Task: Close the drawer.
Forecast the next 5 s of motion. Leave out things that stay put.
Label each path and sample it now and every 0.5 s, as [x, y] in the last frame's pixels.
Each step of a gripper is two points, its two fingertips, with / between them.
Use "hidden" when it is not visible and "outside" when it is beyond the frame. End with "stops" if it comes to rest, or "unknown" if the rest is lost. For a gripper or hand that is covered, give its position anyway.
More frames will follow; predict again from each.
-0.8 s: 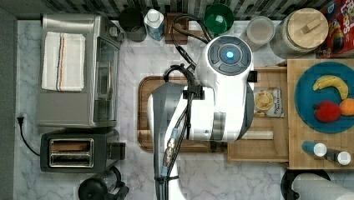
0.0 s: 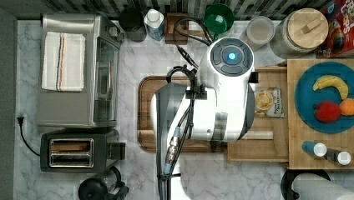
wooden drawer with black handle: [258, 114] [258, 114] [258, 114] [258, 114] [258, 114] [258, 114] [258, 114] [261, 114] [273, 114] [291, 114] [314, 114]
bag of potato chips: [259, 103] [259, 103] [259, 103] [259, 103] [259, 103] [259, 103] [260, 103] [263, 103] [274, 103] hidden hidden
cream-colored rectangular stick: [257, 135] [257, 135] [257, 135] [257, 135] [257, 135] [257, 135] [258, 135] [261, 135] [272, 135] hidden hidden
gripper: [209, 95]/[203, 89] [210, 107]/[189, 95] [197, 110]/[175, 104] [184, 111]/[177, 111] [186, 105]/[182, 105] [196, 112]/[191, 112] [209, 118]/[205, 119] [215, 117]/[211, 118] [222, 113]/[218, 114] [244, 114]/[240, 115] [268, 114]/[263, 114]

